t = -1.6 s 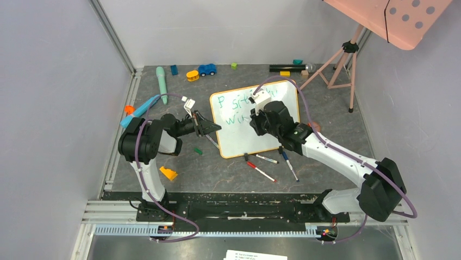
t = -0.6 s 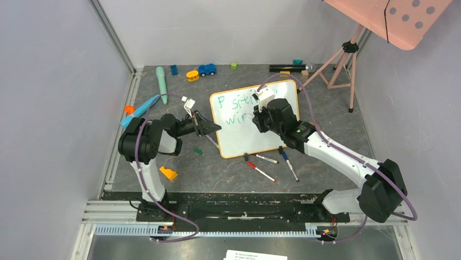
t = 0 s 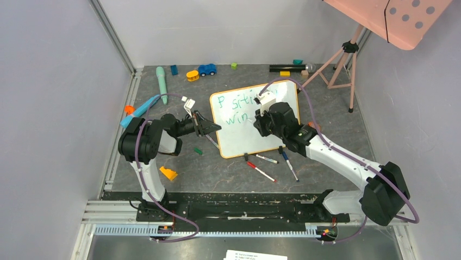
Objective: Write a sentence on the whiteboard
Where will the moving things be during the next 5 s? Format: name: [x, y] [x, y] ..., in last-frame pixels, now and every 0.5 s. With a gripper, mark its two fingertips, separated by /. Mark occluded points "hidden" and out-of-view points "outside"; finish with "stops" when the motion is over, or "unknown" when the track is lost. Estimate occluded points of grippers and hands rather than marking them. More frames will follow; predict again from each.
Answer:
white marker with green ink: [256, 126] [259, 123] [261, 120] [259, 120] [258, 120] [258, 122] [262, 124] [260, 127] [261, 130] [262, 133] [264, 135]
robot's right gripper: [256, 123]/[257, 122] [259, 122]/[260, 122] [260, 117]/[261, 116] [260, 117]/[261, 117] [258, 117]/[259, 117] [258, 119]/[259, 119] [262, 121]/[263, 120] [259, 124]/[260, 124] [261, 108]/[262, 108] [266, 116]/[267, 115] [262, 136]/[263, 135]

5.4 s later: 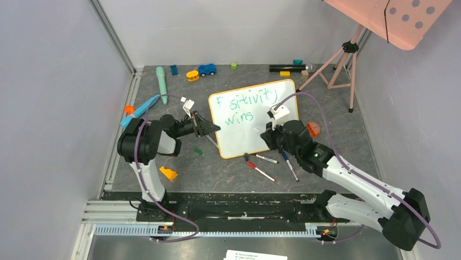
white marker with green ink: [264, 135] [266, 133] [276, 122] [274, 122] [272, 123] [271, 124] [269, 125] [270, 127] [270, 123] [272, 126] [274, 122]
robot's right gripper: [262, 134]/[263, 133] [265, 131]/[266, 131] [274, 119]/[275, 119] [269, 121]/[270, 121] [270, 122]/[271, 122] [269, 121]/[270, 121] [267, 123]/[268, 123] [269, 125]/[270, 125] [270, 120]/[271, 119] [271, 125]/[272, 124] [273, 118]/[274, 118]

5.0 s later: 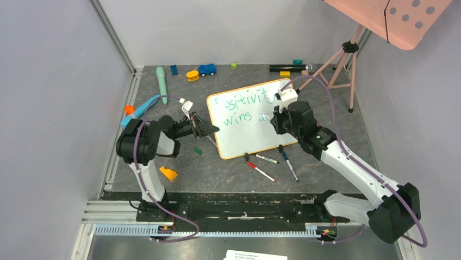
white marker with green ink: [274, 123] [272, 116] [272, 118] [275, 126] [275, 118] [275, 114] [276, 121] [278, 128] [277, 121] [276, 113] [274, 100]
robot's left gripper: [219, 128]/[219, 129] [219, 128]/[219, 129] [219, 128]/[219, 129] [219, 128]/[219, 129] [219, 128]/[219, 129] [219, 128]/[219, 129] [219, 128]/[219, 129] [219, 128]/[219, 129] [219, 129]/[219, 130] [213, 130]/[218, 138] [192, 121]/[204, 126]
robot's right gripper: [273, 120]/[274, 120] [271, 112]/[272, 111] [272, 113]/[273, 113] [274, 126]/[275, 126] [274, 111]/[275, 111] [274, 112]/[275, 111] [275, 118]/[276, 117] [278, 127]/[279, 126] [276, 119]/[277, 118] [275, 110]/[276, 110] [272, 97]/[273, 96]

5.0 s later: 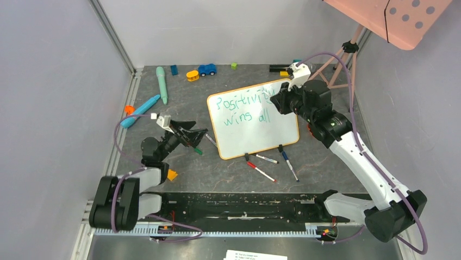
white marker with green ink: [274, 101] [275, 99] [278, 103] [278, 108] [280, 109] [280, 108] [270, 109] [247, 105] [241, 101] stops
green marker cap: [198, 151] [198, 151] [198, 151] [198, 151] [198, 151] [199, 151] [197, 137] [209, 107] [219, 93] [223, 90] [223, 90]
robot's left gripper: [196, 122]/[206, 129] [179, 133]/[189, 127] [182, 132]/[191, 122] [187, 155]/[196, 139] [189, 154]/[196, 144] [193, 153]/[198, 147] [191, 150]/[191, 150] [205, 103]/[205, 103] [215, 89]/[215, 89] [220, 90]/[220, 90] [220, 89]/[220, 89]
robot's right gripper: [273, 97]/[274, 97] [273, 96]/[274, 96] [278, 99]/[279, 99] [278, 107]/[279, 107] [280, 106]/[281, 105] [280, 106]/[281, 105] [271, 106]/[272, 106] [247, 103]/[248, 103] [239, 101]/[240, 100] [244, 98]/[244, 98] [244, 98]/[245, 98]

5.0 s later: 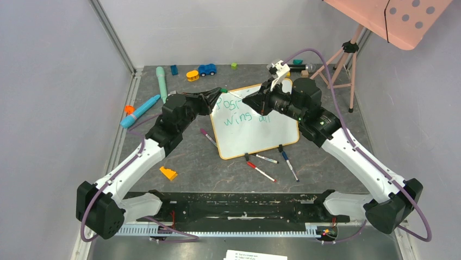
white marker with green ink: [243, 100] [243, 100] [243, 99] [243, 99] [246, 100] [248, 92] [233, 94] [208, 113] [194, 136] [188, 148] [185, 149]
green marker cap: [223, 90] [224, 90] [225, 90] [226, 90] [233, 90] [236, 81] [221, 83] [198, 101] [189, 124] [184, 136] [181, 139]
robot's left gripper: [220, 89]/[220, 89] [222, 90]/[222, 90] [222, 88]/[222, 88] [223, 89]/[223, 89] [231, 90]/[231, 90] [235, 79]/[235, 79] [236, 80]/[236, 80] [193, 96]/[193, 96] [187, 127]/[187, 127] [178, 135]/[195, 130] [168, 135]/[186, 129]
robot's right gripper: [244, 98]/[245, 98] [244, 98]/[245, 98] [245, 98]/[246, 98] [245, 98]/[246, 98] [246, 97]/[247, 97] [245, 86]/[246, 86] [236, 85]/[246, 80] [257, 99]/[276, 91] [284, 123]/[306, 118] [300, 134]/[323, 136] [327, 136]/[348, 146]

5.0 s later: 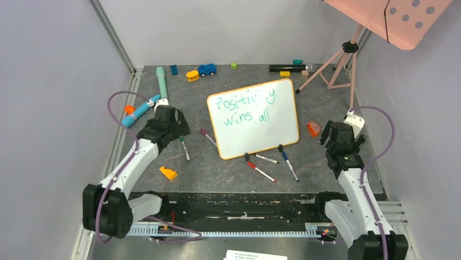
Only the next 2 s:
robot's left gripper: [166, 136]/[185, 129] [159, 132]/[177, 128] [161, 128]/[179, 126] stops
robot's right gripper: [328, 137]/[349, 146] [318, 132]/[339, 137] [312, 123]/[334, 126] stops

